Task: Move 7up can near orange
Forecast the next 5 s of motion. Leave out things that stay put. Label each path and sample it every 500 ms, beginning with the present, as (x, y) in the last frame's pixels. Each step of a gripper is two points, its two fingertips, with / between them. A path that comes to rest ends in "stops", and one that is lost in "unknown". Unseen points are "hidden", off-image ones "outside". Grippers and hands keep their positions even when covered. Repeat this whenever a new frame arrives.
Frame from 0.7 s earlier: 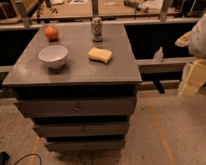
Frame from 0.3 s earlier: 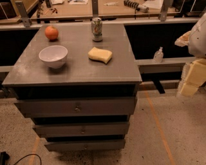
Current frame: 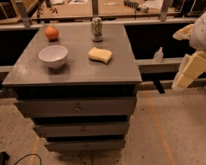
7up can: (97, 30) (97, 30) (97, 30) (97, 30) (97, 30) (97, 30) (97, 30) (97, 30) (94, 29) (87, 26) (73, 18)
robot gripper with yellow fingers: (175, 88)/(174, 36) (160, 57)/(170, 16) (136, 24)/(157, 1) (133, 22)/(156, 0) (121, 22)/(139, 8) (105, 22)/(117, 16) (93, 21)/(101, 17) (85, 28)/(91, 22) (84, 27)/(88, 22) (79, 23)/(81, 19) (65, 15)/(68, 10)

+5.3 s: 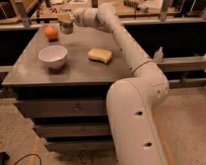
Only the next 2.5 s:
7up can: (66, 21) (60, 27) (58, 31) (58, 33) stops
robot gripper with yellow fingers: (58, 17)/(61, 12) (52, 23)/(55, 18) (48, 27)/(52, 21) (50, 28)/(55, 22) (58, 26)/(64, 21) (63, 24)/(70, 20)

